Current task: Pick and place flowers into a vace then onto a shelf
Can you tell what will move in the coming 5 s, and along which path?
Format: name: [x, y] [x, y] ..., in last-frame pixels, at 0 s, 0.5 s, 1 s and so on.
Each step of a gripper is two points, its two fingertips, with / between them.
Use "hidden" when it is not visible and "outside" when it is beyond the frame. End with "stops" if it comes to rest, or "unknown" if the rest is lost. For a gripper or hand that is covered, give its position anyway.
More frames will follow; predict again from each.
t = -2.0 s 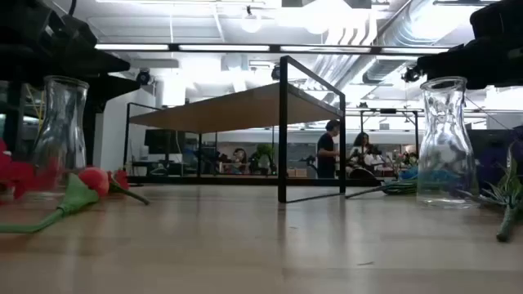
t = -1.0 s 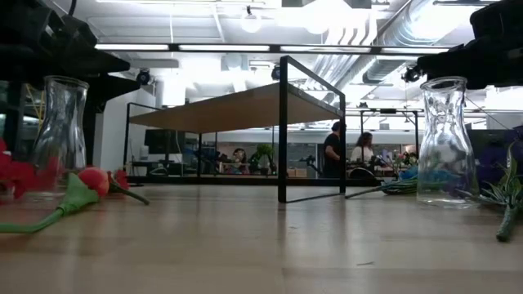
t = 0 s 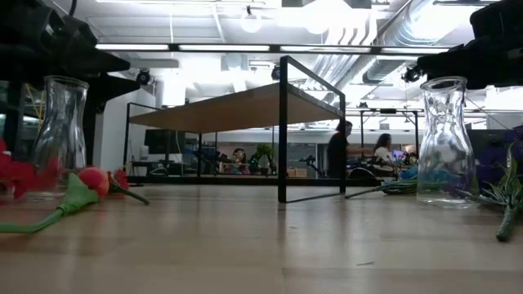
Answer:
robot's left gripper: [146, 75]/[134, 51] [140, 21]/outside outside outside outside outside outside outside outside outside outside
robot's right gripper: [419, 61]/[419, 61] outside outside outside outside outside outside outside [389, 2]/[389, 2] [406, 30]/[406, 30] [398, 37]/[398, 37]

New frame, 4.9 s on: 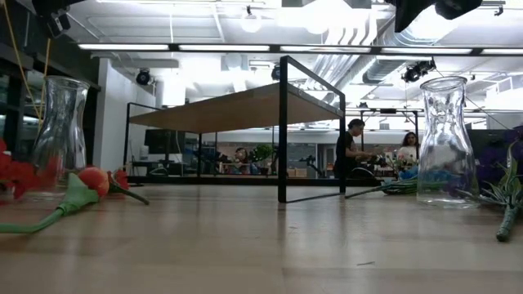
robot's left gripper: outside outside outside [101, 3]/outside [100, 6]/outside [99, 17]/outside [100, 18]/outside stops
robot's right gripper: [398, 35]/[398, 35] [394, 54]/[407, 57] [380, 78]/[408, 79] [393, 132]/[424, 131] [374, 155]/[403, 159] [382, 157]/[411, 160] [381, 173]/[410, 178] [387, 182]/[416, 188] [388, 183]/[415, 188] [397, 184]/[406, 186] [399, 184]/[399, 184]

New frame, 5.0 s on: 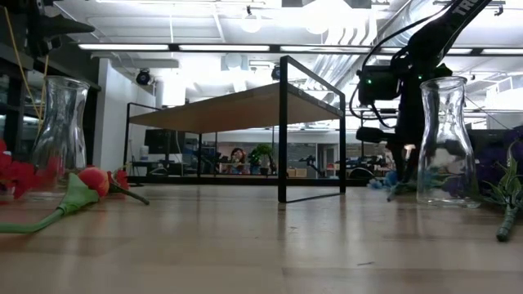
blue flower bunch: [407, 184] [401, 156] [394, 106] [392, 46] hidden hidden hidden [422, 2] [424, 3] [424, 3] [416, 9]
robot's right gripper: [399, 184]/[399, 184] [388, 157]/[388, 157] [388, 104]/[388, 104] [387, 42]/[387, 42] outside outside outside outside outside outside outside

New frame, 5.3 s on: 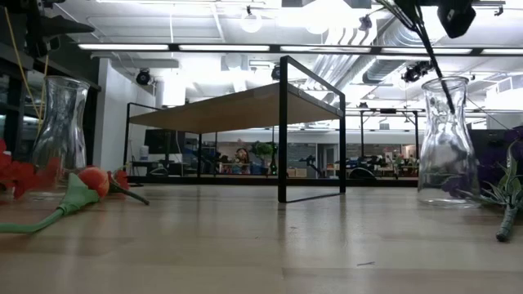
blue flower bunch: [411, 13] [417, 12] [418, 31] [419, 55] [422, 56] [426, 57] [430, 56] [433, 55] [430, 55] [424, 53] [422, 54]
robot's right gripper: outside outside outside/[414, 4] outside/[418, 1] outside outside outside outside outside outside outside

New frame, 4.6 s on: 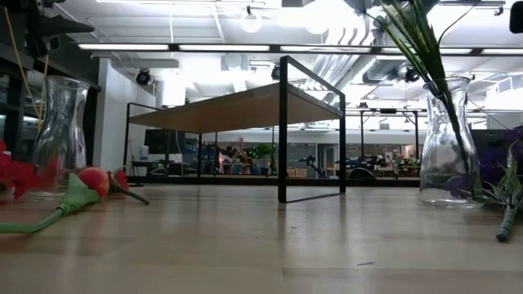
robot's left gripper: [101, 20]/outside [100, 16]/outside outside outside outside outside outside outside outside outside outside

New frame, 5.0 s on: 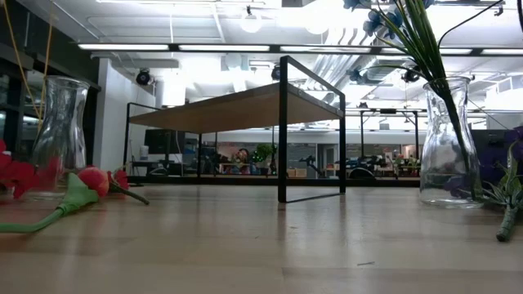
robot's right gripper: outside outside outside outside outside outside outside outside outside outside/[508, 205] outside/[507, 231]

